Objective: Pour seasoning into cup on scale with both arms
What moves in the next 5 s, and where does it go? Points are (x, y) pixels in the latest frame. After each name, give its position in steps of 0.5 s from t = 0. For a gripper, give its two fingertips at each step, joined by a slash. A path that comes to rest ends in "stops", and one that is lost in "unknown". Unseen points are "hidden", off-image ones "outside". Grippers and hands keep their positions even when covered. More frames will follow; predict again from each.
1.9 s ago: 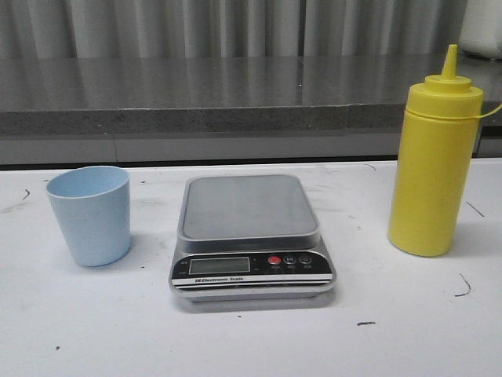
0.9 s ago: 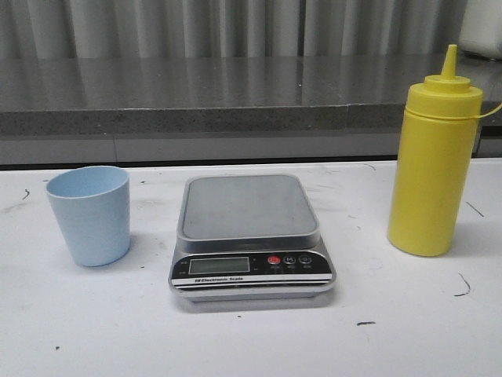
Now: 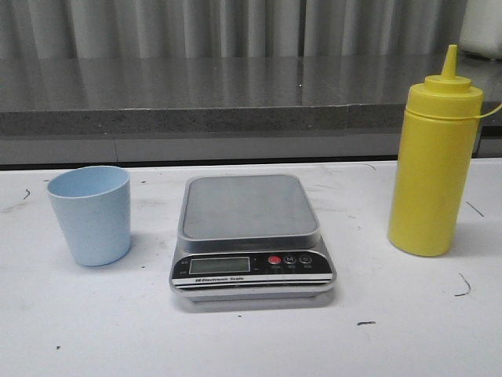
light blue cup: (91, 215) (91, 215) (91, 215) (91, 215) (91, 215) (91, 215) (128, 149) (222, 138) (241, 166) stops
robot's left gripper: outside outside outside (11, 73)/(71, 75) (107, 173)/(150, 190) (115, 217)/(140, 230) (139, 157)/(141, 158) (253, 140)/(255, 141) (266, 160)/(278, 165) (254, 120)/(297, 132) (213, 59)/(218, 60)

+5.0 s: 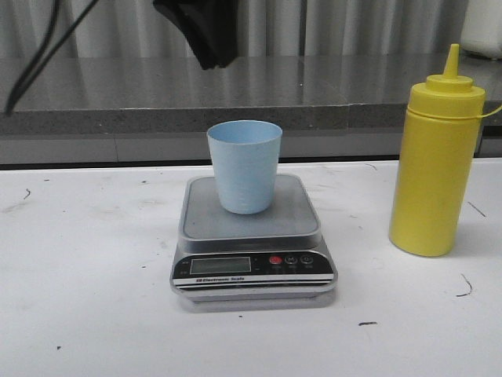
yellow squeeze bottle: (435, 162) (435, 162) (435, 162) (435, 162) (435, 162) (435, 162) (435, 162) (435, 162) (435, 162) (434, 160) (412, 126)
robot's left gripper: (213, 59)/(217, 60) (1, 42)/(1, 42) outside outside outside outside stops
robot's right gripper: outside outside outside outside outside outside outside (430, 191)/(493, 186) (411, 192)/(471, 192) (400, 189)/(457, 195) (384, 185)/(436, 192)

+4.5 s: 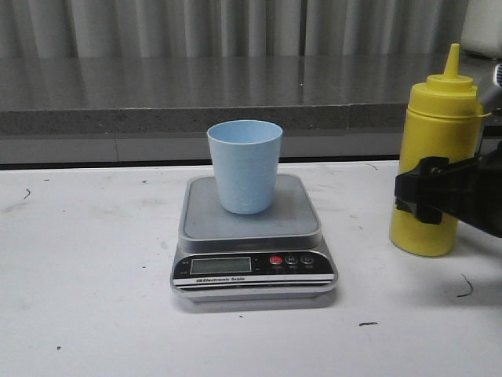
yellow squeeze bottle: (435, 162) (413, 127) (392, 93) (371, 58) (355, 51) (338, 44) (322, 36) (358, 32) (385, 51) (415, 71) (420, 139)
robot's right gripper: (401, 189)/(458, 195) (384, 186)/(437, 193) (375, 166)/(420, 159) (353, 101)/(381, 62) (332, 64)/(326, 16) (332, 53)/(320, 6) (333, 42)/outside (339, 49)/(362, 3) (346, 92)/(389, 86) (373, 98)/(421, 98) (374, 172)/(421, 168)

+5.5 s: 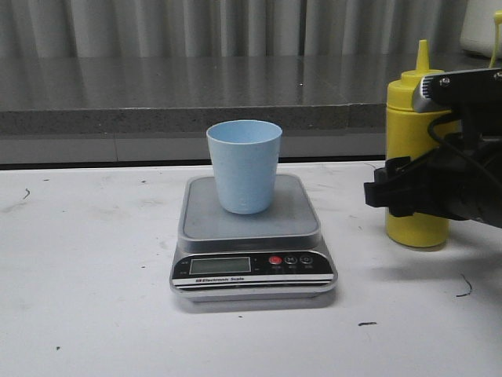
yellow squeeze bottle: (419, 154) (429, 158) (440, 163) (444, 163) (448, 164) stops
robot's right gripper: (377, 180)/(423, 174) (384, 187)/(434, 180) (393, 197)/(445, 191) (430, 235)/(486, 233) outside (496, 167)/(496, 167) outside outside stops

